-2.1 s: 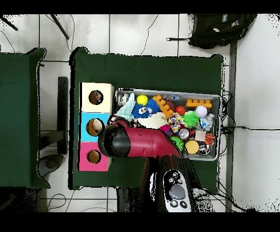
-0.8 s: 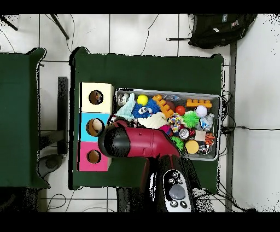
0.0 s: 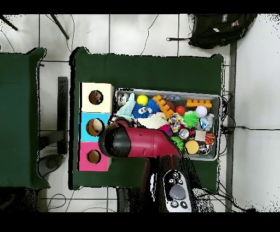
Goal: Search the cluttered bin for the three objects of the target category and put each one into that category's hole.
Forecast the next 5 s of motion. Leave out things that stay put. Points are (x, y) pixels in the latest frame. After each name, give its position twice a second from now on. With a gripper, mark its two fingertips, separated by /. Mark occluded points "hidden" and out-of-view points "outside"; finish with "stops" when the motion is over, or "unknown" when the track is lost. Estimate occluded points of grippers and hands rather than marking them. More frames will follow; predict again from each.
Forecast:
gripper: (121, 117)/(131, 120) (121, 117)/(130, 120) (125, 123)/(134, 126) (125, 128)/(134, 131) (127, 133)/(136, 136) (127, 133)/(136, 136) (127, 135)/(135, 138) (126, 140)/(134, 143) (126, 142)/(134, 145) (126, 143)/(134, 146) (129, 144)/(137, 147)

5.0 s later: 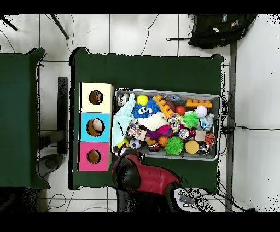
gripper: (129, 145)/(137, 148) (130, 147)/(138, 150) (131, 147)/(138, 150) (130, 148)/(137, 151) (129, 147)/(137, 150) (130, 147)/(137, 150) (133, 147)/(141, 150) (136, 147)/(143, 150) (140, 147)/(147, 150) (143, 147)/(150, 150) (143, 147)/(151, 150)

